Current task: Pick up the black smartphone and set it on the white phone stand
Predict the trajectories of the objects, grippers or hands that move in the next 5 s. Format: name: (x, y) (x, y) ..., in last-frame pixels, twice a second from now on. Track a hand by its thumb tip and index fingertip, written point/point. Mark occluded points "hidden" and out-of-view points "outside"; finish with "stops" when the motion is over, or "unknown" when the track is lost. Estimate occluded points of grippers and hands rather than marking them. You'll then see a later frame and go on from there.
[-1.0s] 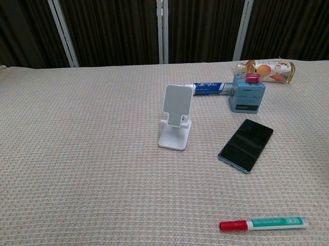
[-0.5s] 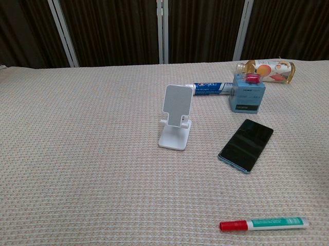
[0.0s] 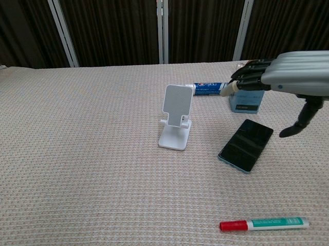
black smartphone: (246, 146) (246, 146) (246, 146) (246, 146) (246, 146) (246, 146) (249, 146) (250, 130) (238, 85) (192, 69) (173, 71)
silver robot hand: (281, 135)/(222, 94) (263, 149)/(218, 129) (257, 145)/(218, 133) (256, 143)/(225, 138) (262, 145)/(222, 135) (272, 153)/(220, 139) (272, 154)/(224, 142) (268, 138)/(228, 128) (256, 90)/(215, 81) (208, 79)/(167, 80) (188, 84)/(148, 90)

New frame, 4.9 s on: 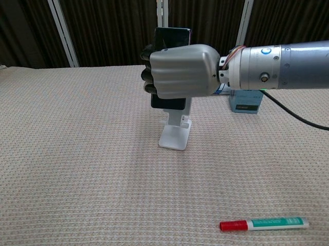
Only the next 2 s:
black smartphone: (171, 69) (181, 80) (181, 88) (180, 89) (180, 90)
silver robot hand: (186, 82)/(146, 88) (194, 93)/(157, 98) (193, 100)/(156, 104) (197, 99)/(146, 101) (202, 88)/(148, 87)

